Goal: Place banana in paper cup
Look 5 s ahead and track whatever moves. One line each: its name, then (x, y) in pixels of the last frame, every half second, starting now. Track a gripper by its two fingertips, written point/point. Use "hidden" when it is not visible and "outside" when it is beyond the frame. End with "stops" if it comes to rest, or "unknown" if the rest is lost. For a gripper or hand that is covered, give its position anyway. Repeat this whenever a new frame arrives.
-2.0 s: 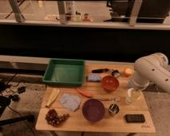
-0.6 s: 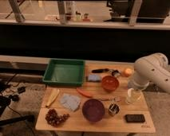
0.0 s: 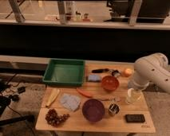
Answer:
robot's right gripper: (132, 100)/(127, 81) (132, 100)/(128, 81) (122, 101)/(116, 81) (105, 104)/(98, 84) (105, 104)/(98, 84) (107, 105)/(99, 84) (91, 105)/(82, 85) (72, 105)/(62, 86) (71, 105)/(61, 86) (66, 104)/(55, 87) (53, 105)/(40, 90)

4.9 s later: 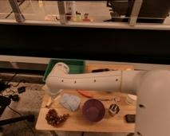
yellow banana: (53, 97) (53, 97) (53, 97) (53, 97) (53, 97) (53, 97) (53, 97) (53, 97) (52, 97) (52, 96) (53, 90)
robot's right gripper: (54, 105)/(42, 89) (53, 104)/(40, 91) (53, 103)/(40, 90) (50, 104)/(37, 92) (50, 104)/(37, 92) (52, 102)/(38, 92) (54, 102)/(40, 92) (54, 101)/(42, 93) (51, 98)/(47, 95) (52, 97)/(51, 96) (52, 91)/(51, 90)

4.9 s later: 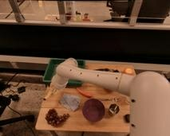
yellow banana: (52, 91) (60, 83) (70, 81) (79, 79) (87, 77) (89, 78) (96, 79) (107, 81) (114, 82) (120, 83) (125, 84)
robot's right gripper: (52, 92)/(51, 91) (61, 84)/(60, 83) (74, 81)/(74, 80) (86, 79)/(86, 78) (86, 79)/(85, 78) (86, 79)/(85, 78) (95, 80)/(95, 79) (108, 81)/(108, 80) (115, 82)/(115, 81) (122, 83)/(122, 82) (125, 85)/(126, 83)

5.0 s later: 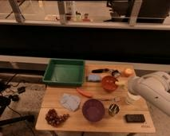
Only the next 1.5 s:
yellow banana: (125, 84) (129, 85) (131, 85) (132, 86)
robot's right gripper: (125, 85)/(126, 83) (129, 86)/(130, 84) (134, 88)/(134, 86) (134, 87)/(134, 86)

